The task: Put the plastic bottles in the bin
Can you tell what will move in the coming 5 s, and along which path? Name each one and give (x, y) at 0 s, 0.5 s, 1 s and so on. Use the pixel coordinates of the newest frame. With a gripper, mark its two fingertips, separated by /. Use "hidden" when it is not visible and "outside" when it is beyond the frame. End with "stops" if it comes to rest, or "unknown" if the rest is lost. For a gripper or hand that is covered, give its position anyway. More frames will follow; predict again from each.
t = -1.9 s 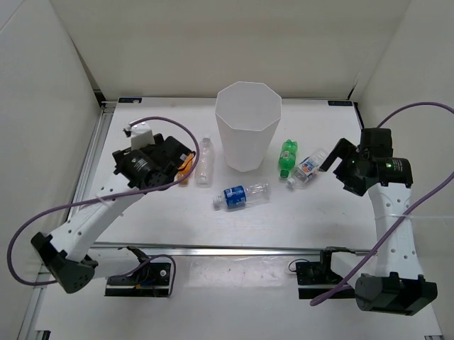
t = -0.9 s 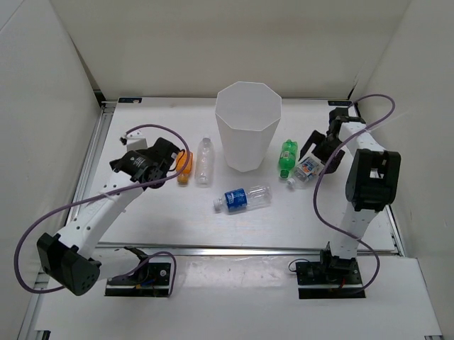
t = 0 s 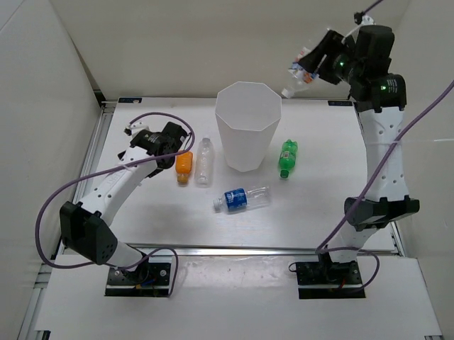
clear bottle with orange and blue label: (304, 71) (239, 124) hidden hidden hidden hidden hidden hidden hidden hidden hidden
green bottle: (287, 158) (287, 158) (287, 158) (289, 158) (293, 142) (299, 60) (256, 116) (245, 129) stops
orange bottle: (184, 166) (184, 166) (184, 166) (184, 166) (184, 166) (184, 166) (184, 166) (184, 166) (184, 166) (183, 163) (194, 72)
clear unlabelled bottle: (205, 162) (205, 162) (205, 162) (205, 162) (205, 162) (205, 162) (205, 162) (205, 162) (205, 162) (214, 160) (208, 164)
robot's left gripper: (132, 178)/(154, 165) (136, 172)/(158, 160) (136, 177)/(158, 167) (139, 181)/(162, 171) (138, 183)/(162, 174) (138, 181)/(161, 173) (138, 164)/(162, 157) (159, 149)/(181, 142) (175, 160)/(196, 156) (176, 168)/(192, 164) (186, 70)/(203, 60)
robot's right gripper: (301, 61)/(315, 68) (253, 80)/(277, 85) (308, 123)/(328, 136) (285, 154)/(304, 165) (288, 156)/(300, 162) (291, 53)/(305, 61) (265, 82)/(285, 91) (286, 87)/(309, 95) (287, 96)/(309, 104) (288, 96)/(311, 104) (287, 101)/(309, 109)

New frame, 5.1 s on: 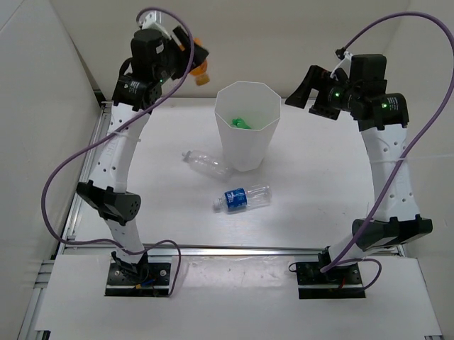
green bottle: (244, 130) (244, 130) (241, 134) (241, 134) (241, 134) (241, 134) (241, 134) hidden (231, 134) stops
orange bottle: (196, 62) (249, 107) hidden (255, 135) (255, 135) (255, 135) (255, 135) (255, 135) (248, 135) stops
clear unlabelled bottle: (208, 164) (202, 173) (200, 179) (200, 180) (201, 177) (200, 171) (198, 100) (244, 113) (237, 116) stops
white octagonal bin: (248, 126) (248, 126) (248, 125) (248, 125) (248, 125) (248, 125) (250, 125) (249, 126) (240, 127) stops
robot's left gripper: (191, 63)/(207, 53) (238, 99)/(259, 92) (148, 119)/(160, 98) (182, 172)/(192, 151) (192, 183)/(205, 165) (195, 186)/(205, 173) (187, 93)/(198, 79) (227, 87)/(248, 76) (160, 126)/(183, 114) (137, 151)/(159, 136) (117, 179)/(140, 162)
robot's right gripper: (287, 101)/(309, 109) (288, 106)/(309, 116) (289, 111)/(310, 120) (287, 115)/(308, 125) (287, 118)/(307, 128) (289, 120)/(309, 130) (288, 126)/(308, 137) (289, 128)/(309, 139) (270, 156)/(292, 160) (234, 201)/(253, 183) (229, 211)/(238, 188)

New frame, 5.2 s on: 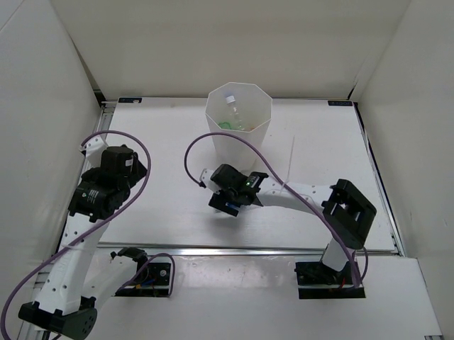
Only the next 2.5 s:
clear bottle with blue label: (243, 198) (238, 204) (241, 206) (232, 162) (237, 100) (230, 112)
robot's right gripper: (231, 207)/(239, 185) (232, 207)/(241, 191) (234, 213)/(244, 202) (200, 135)/(216, 123) (229, 92)/(255, 82) (274, 88)/(303, 90)

